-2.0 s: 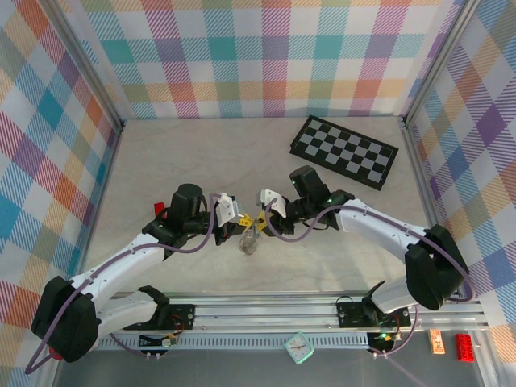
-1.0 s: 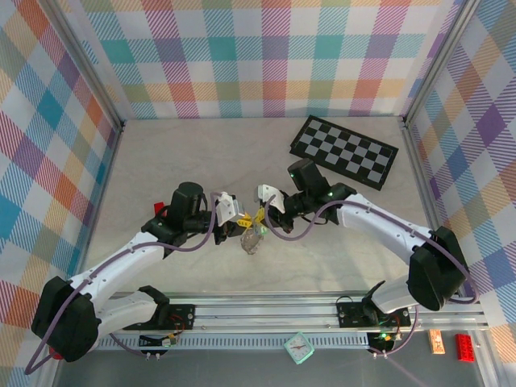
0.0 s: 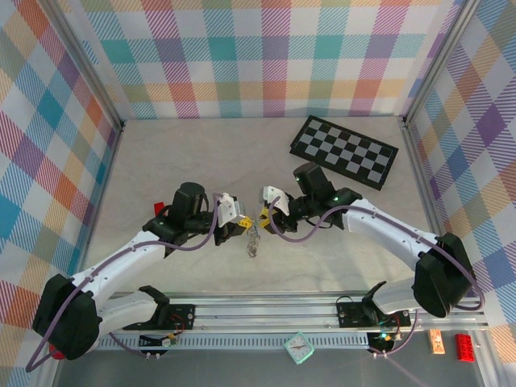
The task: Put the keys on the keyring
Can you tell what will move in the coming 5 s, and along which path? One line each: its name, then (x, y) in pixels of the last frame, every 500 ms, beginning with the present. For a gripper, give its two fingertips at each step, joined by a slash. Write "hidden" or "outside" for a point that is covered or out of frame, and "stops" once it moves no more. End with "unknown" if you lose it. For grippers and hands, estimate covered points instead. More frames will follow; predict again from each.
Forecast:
robot's right gripper: (260, 226)/(260, 219) (259, 223)/(259, 222) (256, 225)/(256, 221) (261, 227)/(261, 220) (259, 225)/(259, 217) (257, 225)/(257, 219) (259, 235)/(260, 227) (256, 235)/(257, 228) (255, 230)/(255, 227) (258, 230)/(258, 229) (255, 232)/(255, 232)

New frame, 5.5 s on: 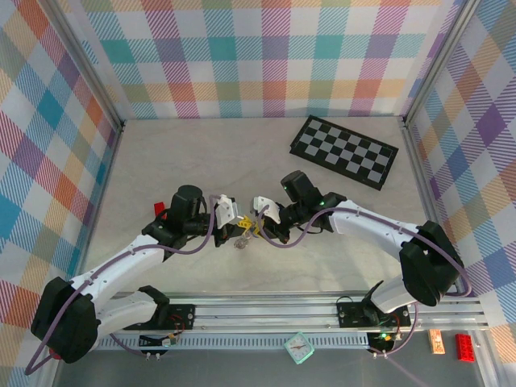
grey metal keyring plate: (248, 231) (255, 235) (258, 231) (262, 227) (213, 224) (224, 234) (244, 235) stops
key with green tag: (255, 231) (260, 227) (255, 226) (250, 226) (206, 217) (253, 225) (273, 234) hidden (278, 234) stops
key with blue tag: (255, 235) (260, 235) hidden hidden hidden hidden hidden hidden (286, 242) stops
robot's left gripper: (251, 225)/(251, 225) (251, 224)/(251, 224) (251, 224)/(251, 224) (230, 204)/(239, 218) (153, 190)/(179, 191) (155, 196)/(180, 193) (155, 196)/(181, 193) (146, 195)/(173, 190) (149, 193)/(176, 189) (159, 194)/(187, 190) (162, 188)/(190, 186)
robot's right gripper: (254, 233)/(254, 233) (261, 226)/(261, 226) (263, 221)/(263, 221) (262, 213)/(262, 213) (223, 208)/(223, 208) (256, 223)/(256, 223) (281, 232)/(281, 232) (298, 241)/(298, 232) (329, 200)/(340, 194) (339, 194)/(352, 191) (338, 183)/(364, 181)

